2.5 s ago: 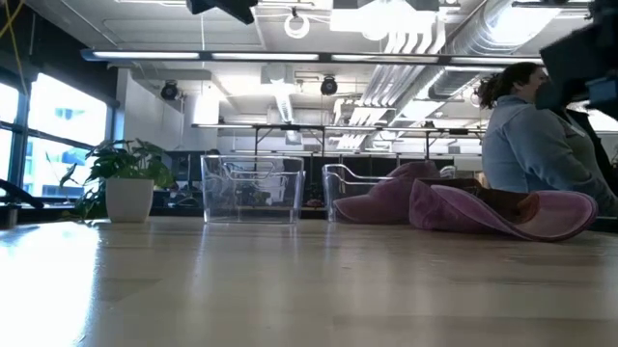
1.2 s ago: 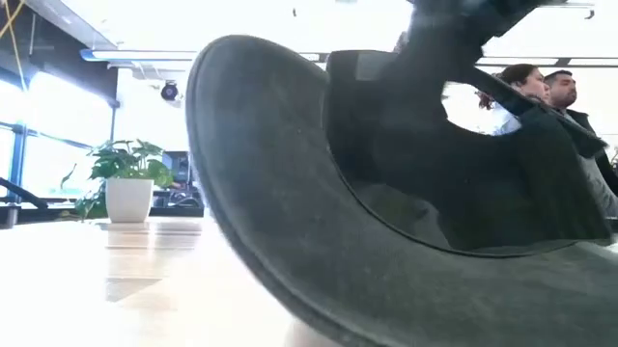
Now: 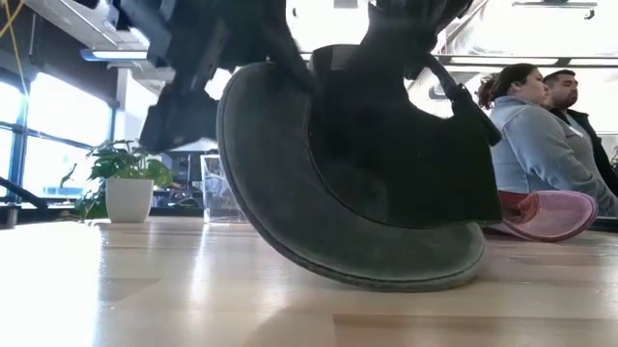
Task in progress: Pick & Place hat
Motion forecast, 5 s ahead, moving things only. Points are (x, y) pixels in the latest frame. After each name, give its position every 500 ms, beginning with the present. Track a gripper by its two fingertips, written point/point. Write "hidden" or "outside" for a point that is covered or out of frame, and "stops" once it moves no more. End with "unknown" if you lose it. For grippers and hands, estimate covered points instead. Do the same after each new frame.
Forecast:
dark green baseball cap: (359, 169) (341, 162) (348, 130) (373, 83) (397, 35) (417, 19) (437, 12) (452, 3) hidden hidden (502, 104)
robot's left gripper: (273, 157)/(313, 97) (253, 165)/(254, 164) (260, 153)/(260, 153) (310, 80)/(310, 80) (324, 52)/(324, 51) (334, 22)/(334, 22) outside outside outside outside (196, 54)/(199, 22)
robot's right gripper: (340, 89)/(340, 89) (353, 52)/(353, 58) (426, 89)/(433, 100) (375, 137)/(376, 138) (364, 70)/(365, 70) (362, 46)/(362, 46) (420, 55)/(420, 56) outside outside outside outside

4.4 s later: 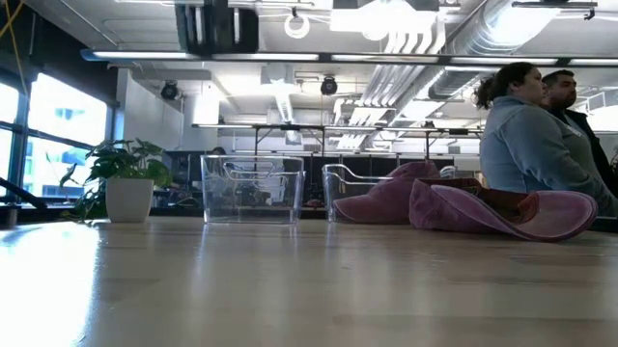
dark green baseball cap: hidden (526, 101) (403, 115) (288, 124) (199, 140) (204, 163) (209, 186) (205, 196) (205, 196) (203, 196) (187, 196)
robot's left gripper: outside (183, 82)/(186, 48) (197, 7)/outside outside outside outside outside (196, 17)/outside (287, 35)/(280, 2) (330, 118)/(310, 89) (287, 175)/(257, 142)
robot's right gripper: outside outside (344, 16)/(344, 17) outside (198, 42)/(198, 44) (224, 66)/(232, 97) (277, 122)/(285, 138) (307, 121)/(315, 151) (431, 106)/(433, 130) (452, 66)/(456, 103) (459, 51)/(462, 92)

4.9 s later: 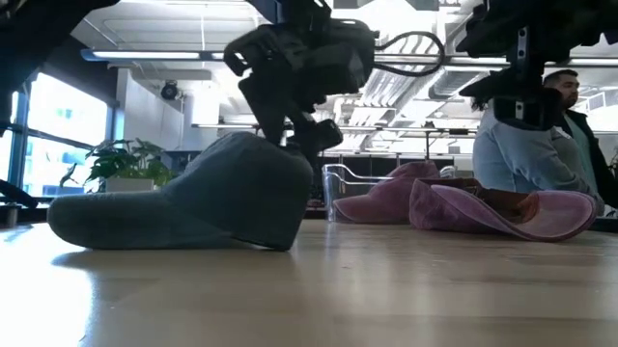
dark green baseball cap: (197, 196) (146, 196) (129, 184) (237, 136) (254, 107) (256, 115) (262, 132) (261, 157) (259, 174) (256, 176) (239, 177)
clear plastic bin: hidden (252, 189) (252, 189) (252, 189) (252, 189) (252, 189) (252, 189) (252, 189) (252, 189) (252, 189) (237, 188)
robot's left gripper: (301, 175)/(272, 146) (254, 162)/(242, 148) (231, 131)/(229, 128) (265, 58)/(264, 54) (264, 39)/(264, 37) (264, 67)/(264, 66) (261, 68)/(261, 67) (256, 127)/(257, 125) (250, 139)/(255, 133) (244, 122)/(252, 113) (229, 113)/(238, 106)
robot's right gripper: (459, 51)/(462, 92) (448, 54)/(452, 92) (448, 55)/(450, 92) (443, 48)/(444, 85) (414, 52)/(417, 85) (393, 71)/(399, 97) (389, 66)/(395, 92) (366, 48)/(370, 72) (314, 102)/(319, 116) (304, 154)/(305, 154) (275, 169)/(275, 169)

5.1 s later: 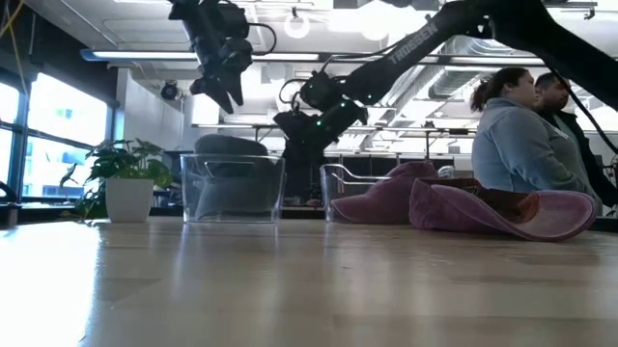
dark green baseball cap: (235, 177) (237, 175) (238, 175) (233, 175) (228, 174) (229, 174) (229, 174) (213, 175) (196, 175) (185, 176) (176, 176)
clear plastic bin: (233, 188) (233, 188) (233, 188) (230, 188) (226, 188) (226, 188) (226, 188) (209, 188) (193, 187) (182, 187) (174, 186)
plant in white pot: (122, 180) (122, 180) (122, 180) (122, 180) (122, 180) (122, 180) (122, 180) (116, 180) (111, 179) (99, 179) (86, 178)
robot's left gripper: (232, 112)/(241, 105) (178, 116)/(187, 114) (192, 154)/(193, 154) (213, 156)/(214, 156) (207, 134)/(207, 134) (231, 100)/(231, 99) (277, 120)/(277, 120) (267, 165)/(267, 165) (238, 174)/(238, 174) (217, 176)/(217, 176) (212, 184)/(212, 184)
robot's right gripper: (274, 171)/(274, 171) (275, 151)/(276, 151) (288, 156)/(288, 156) (266, 157)/(266, 157) (261, 166)/(261, 166) (273, 146)/(273, 146) (329, 134)/(329, 134) (363, 116)/(363, 116) (358, 114)/(358, 114) (354, 112)/(354, 112) (353, 112)/(353, 112)

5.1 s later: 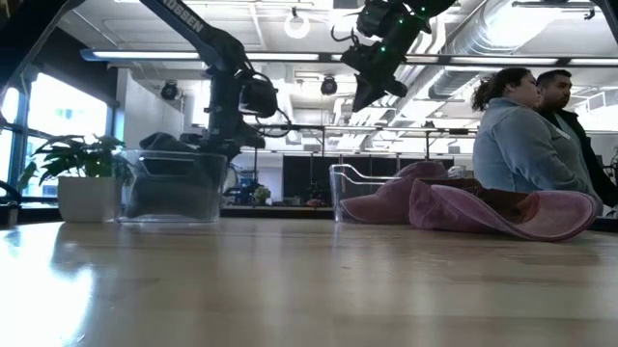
dark green baseball cap: (174, 176) (230, 179) (230, 179) (230, 180) (230, 180) (230, 180) (229, 179) (228, 177) (233, 178) (257, 183) (262, 184)
clear plastic bin: (172, 186) (227, 187) (227, 187) (227, 187) (227, 187) (227, 187) (226, 187) (224, 187) (228, 187) (249, 188) (255, 188)
plant in white pot: (83, 178) (97, 178) stops
robot's left gripper: (217, 184)/(217, 184) (281, 171)/(281, 171) (269, 140)/(269, 140) (285, 166)/(285, 166) (271, 183)/(271, 183) (278, 148)/(278, 148) (213, 136)/(213, 136) (213, 110)/(213, 110) (203, 163)/(203, 163) (245, 177)/(245, 177) (248, 176)/(248, 176)
robot's right gripper: (353, 112)/(353, 112) (363, 102)/(363, 102) (368, 101)/(368, 101) (369, 101)/(369, 101) (368, 101)/(368, 101) (368, 99)/(368, 99) (370, 94)/(370, 94) (369, 93)/(369, 93) (366, 91)/(366, 91) stops

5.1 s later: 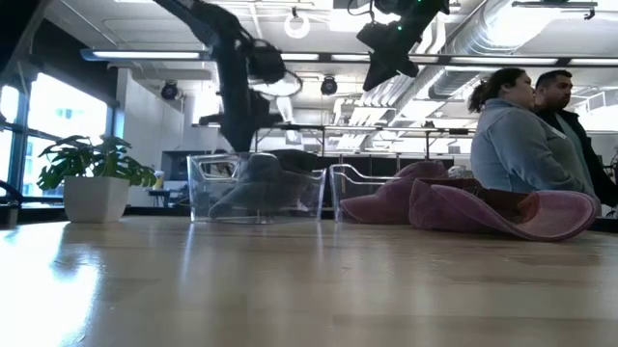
robot's left gripper: (245, 162)/(245, 162) (298, 130)/(298, 130) (294, 174)/(294, 174) (288, 170)/(288, 170) (229, 121)/(227, 119) (227, 165)/(212, 164) (233, 175)/(233, 175) (265, 171)/(265, 171) (277, 177)/(277, 177) (264, 153)/(264, 151) (258, 128)/(262, 124)
robot's right gripper: (364, 90)/(364, 90) (378, 79)/(378, 79) (392, 59)/(393, 59) (394, 59)/(394, 59) (391, 58)/(391, 58) (389, 56)/(389, 56) (389, 56)/(389, 56) (385, 53)/(385, 53) (385, 52)/(385, 52) (382, 50)/(382, 50) (440, 64)/(444, 77)

